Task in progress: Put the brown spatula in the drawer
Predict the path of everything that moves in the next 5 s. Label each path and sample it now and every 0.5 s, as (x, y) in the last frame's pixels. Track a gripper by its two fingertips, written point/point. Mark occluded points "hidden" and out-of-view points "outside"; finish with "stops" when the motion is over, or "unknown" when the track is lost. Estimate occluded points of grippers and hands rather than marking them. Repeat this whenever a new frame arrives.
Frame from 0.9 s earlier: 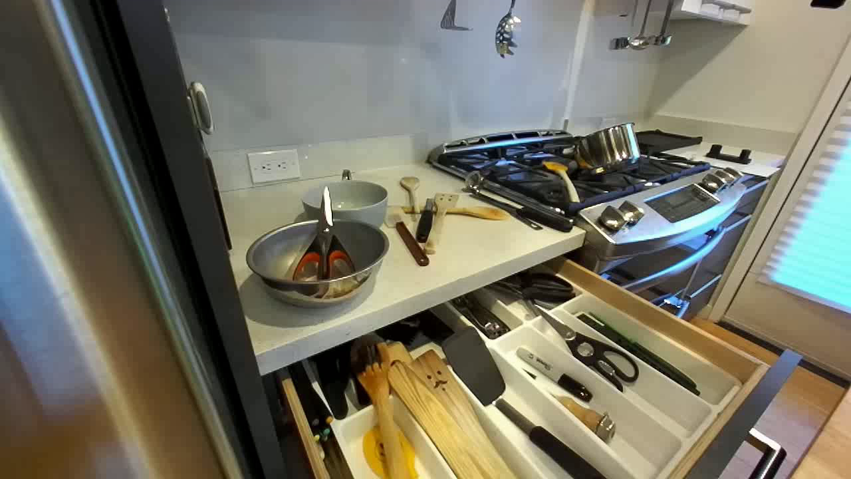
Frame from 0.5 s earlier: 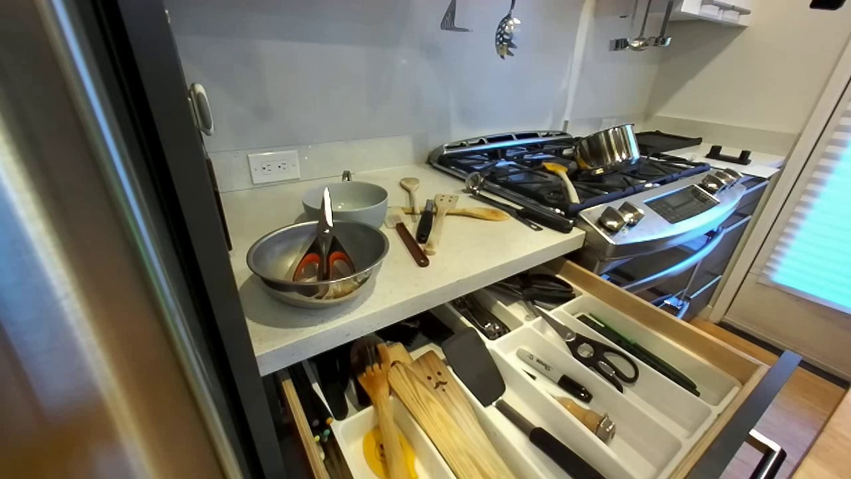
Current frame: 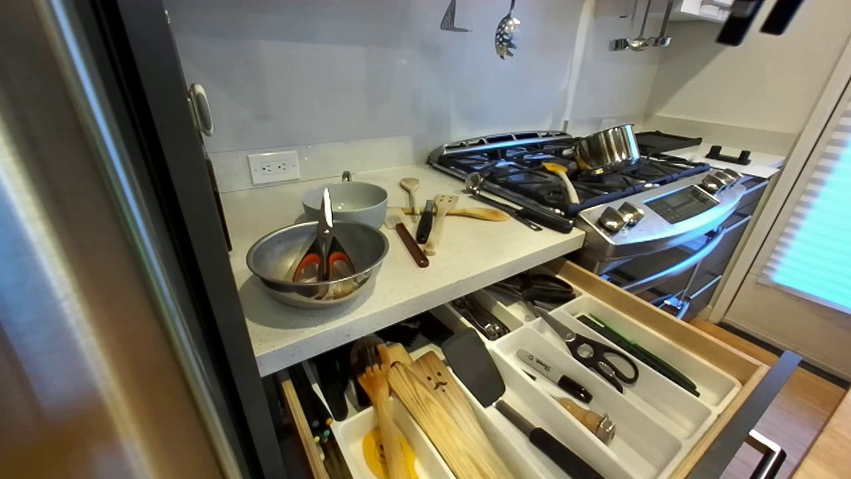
slotted wooden spatula: (439, 220) (439, 220) (439, 220) (439, 220) (439, 220) (439, 220) (439, 220) (439, 220) (438, 220) (447, 225) (465, 228)
gripper: (769, 34)/(730, 45) (615, 132)/(578, 145) (596, 138)/(553, 147) (540, 159)/(497, 155) (486, 194)/(445, 182) (484, 219)/(442, 210) (459, 228)/(423, 221) (443, 230)/(431, 228) (455, 231)/(430, 227) (483, 241)/(443, 240) (496, 239)/(456, 239)

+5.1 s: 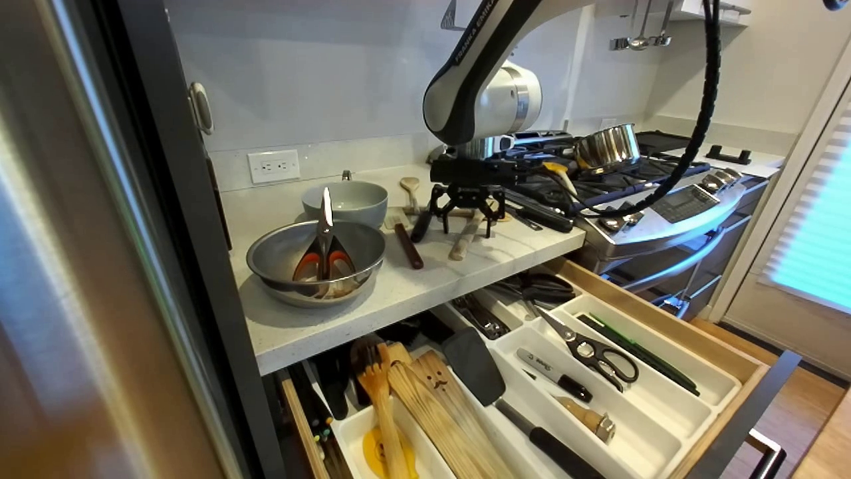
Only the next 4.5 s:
slotted wooden spatula: (469, 229) (465, 228) (460, 220) (483, 220) (525, 243) (564, 274) (558, 341) (543, 390) (505, 406) (464, 414)
gripper: (488, 236)/(450, 234) (476, 233)/(449, 230) (471, 231)/(460, 230) (474, 218)/(463, 216) (543, 255)/(528, 255) (578, 283)/(561, 284) (554, 338)/(538, 342) (555, 395)/(541, 403) (509, 393)/(501, 403) (459, 396)/(437, 425)

